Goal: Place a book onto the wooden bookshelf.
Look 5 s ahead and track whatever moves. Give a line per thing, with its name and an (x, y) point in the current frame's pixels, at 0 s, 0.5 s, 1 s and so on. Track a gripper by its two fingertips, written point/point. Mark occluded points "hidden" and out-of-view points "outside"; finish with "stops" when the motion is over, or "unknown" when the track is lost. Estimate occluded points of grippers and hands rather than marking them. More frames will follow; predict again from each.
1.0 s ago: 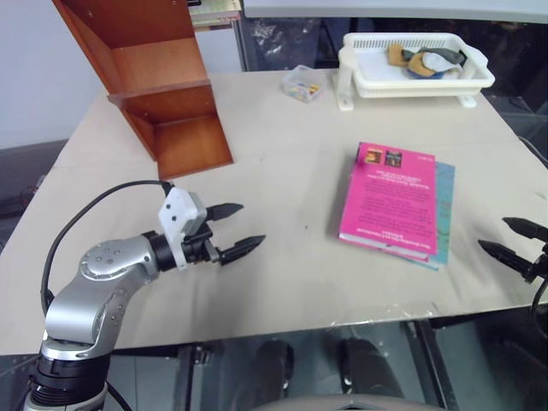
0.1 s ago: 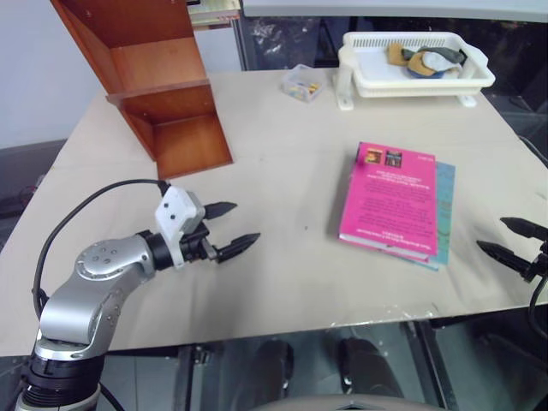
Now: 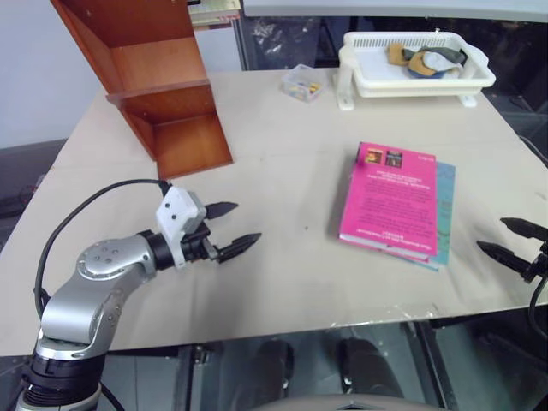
pink book: (393, 199) (397, 201) (397, 201) (400, 202) (402, 203) (405, 201) (394, 161) (405, 80) (348, 68) (298, 56) (248, 43)
left gripper: (239, 205)/(262, 234) (285, 174)/(306, 184) (330, 189)/(345, 176) (349, 200)/(365, 182) (367, 205)/(384, 185) (370, 202)/(377, 193) (360, 173)/(366, 165) (364, 97)/(373, 105) (332, 65)/(336, 82) (281, 54)/(284, 71) (230, 43)/(232, 60)
right gripper: (500, 219)/(476, 241) (500, 217)/(479, 246) (467, 212)/(447, 252) (472, 220)/(450, 260) (485, 232)/(460, 271) (486, 235)/(462, 273) (488, 231)/(462, 269) (481, 213)/(458, 250) (486, 178)/(470, 211) (475, 162)/(465, 192) (464, 146)/(460, 173)

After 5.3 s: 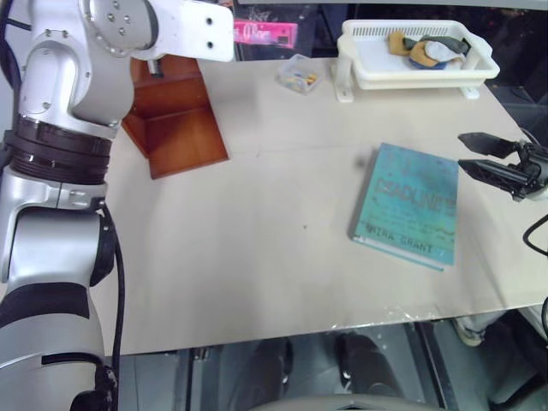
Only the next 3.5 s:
pink book: (218, 35) (186, 43) (167, 57) (164, 71) (164, 71) (164, 71) (166, 71) (172, 71)
left gripper: (200, 36)/(201, 54) (171, 45)/(172, 63) (154, 54)/(156, 73) (147, 50)/(151, 83) (147, 47)/(158, 93) (150, 47)/(165, 101) (190, 117)/(208, 167) (226, 182)/(249, 221)
right gripper: (457, 137)/(457, 162) (454, 132)/(454, 157) (452, 130)/(452, 155) (451, 131)/(451, 157) (452, 132)/(453, 157) (456, 128)/(466, 152) (459, 148)/(473, 170) (460, 173)/(472, 195)

